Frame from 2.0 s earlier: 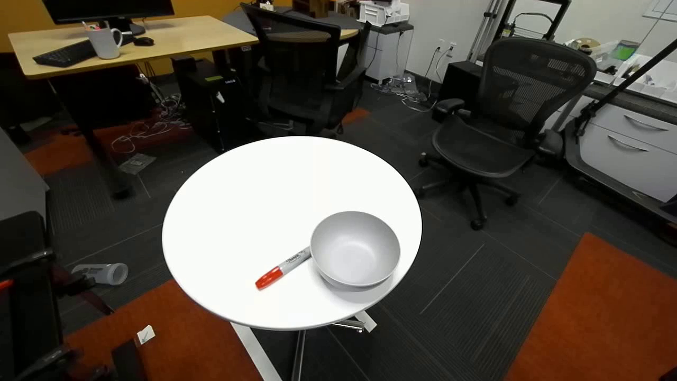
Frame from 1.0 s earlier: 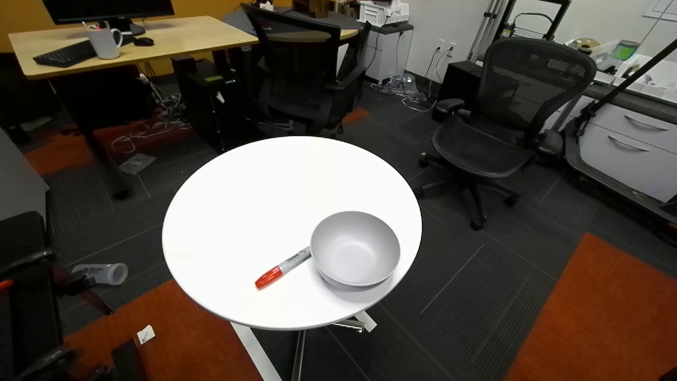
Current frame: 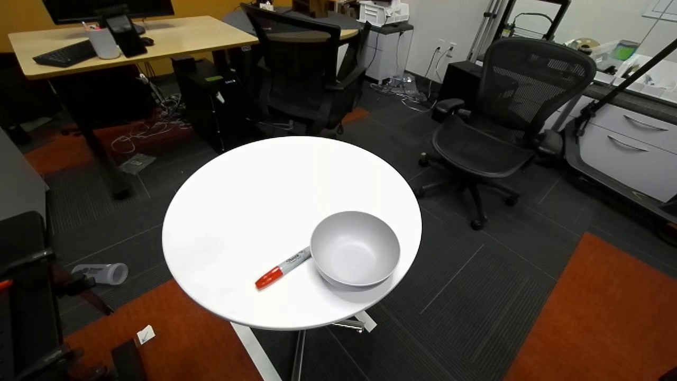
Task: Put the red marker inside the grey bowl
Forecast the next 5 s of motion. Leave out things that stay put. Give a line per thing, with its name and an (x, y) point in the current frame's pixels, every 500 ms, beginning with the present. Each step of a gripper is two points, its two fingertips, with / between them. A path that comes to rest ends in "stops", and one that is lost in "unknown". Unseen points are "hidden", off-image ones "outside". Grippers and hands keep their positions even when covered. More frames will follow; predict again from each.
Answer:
gripper: (140, 49)/(126, 31) (197, 102)/(180, 77) (239, 142)/(216, 114) (255, 176)/(232, 144) (270, 210)/(249, 175) (272, 219)/(252, 184) (272, 221)/(252, 186) (277, 233)/(257, 197) (291, 254)/(271, 220) (302, 265)/(281, 231) (304, 273)/(284, 239)

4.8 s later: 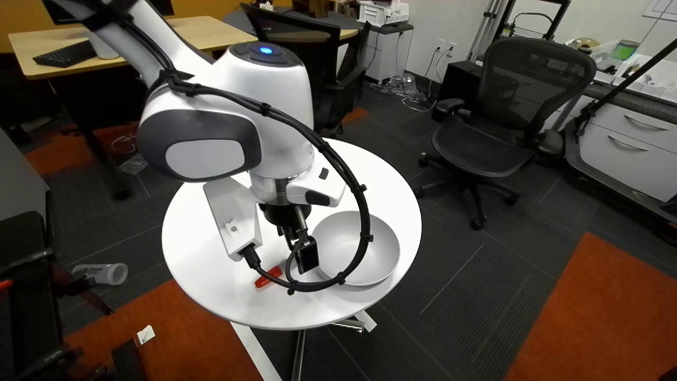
red-capped marker: (286, 266) (286, 266) (286, 266) (286, 267) (287, 269) (284, 261) (279, 241) (274, 222) (290, 204) (311, 187) (332, 170)
gripper: (305, 269)/(285, 235) (300, 277)/(281, 243) (300, 282)/(282, 248) (297, 284)/(283, 257) (295, 277)/(290, 268) (293, 271)/(287, 263) (285, 252)/(280, 246) (283, 226)/(277, 220) (288, 192)/(282, 186) (314, 169)/(307, 163) (341, 174)/(335, 166)

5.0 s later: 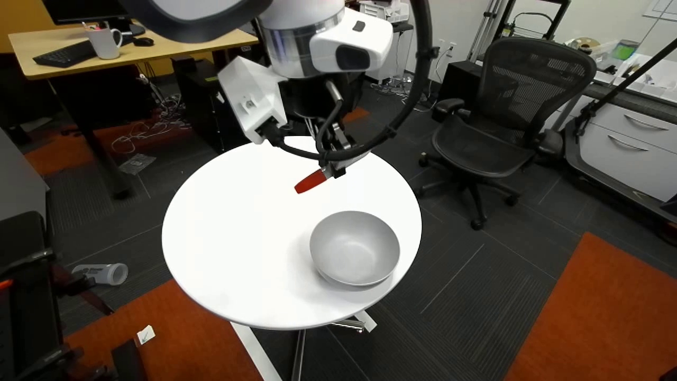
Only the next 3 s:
red-capped marker: (332, 170) (348, 191) (355, 213) (357, 232) (360, 244) (353, 254) (353, 254)
gripper: (341, 174)/(335, 166) (356, 197)/(350, 188) (363, 218)/(357, 209) (363, 236)/(359, 226) (368, 245)/(361, 230) (379, 250)/(363, 214) (379, 250)/(362, 212)

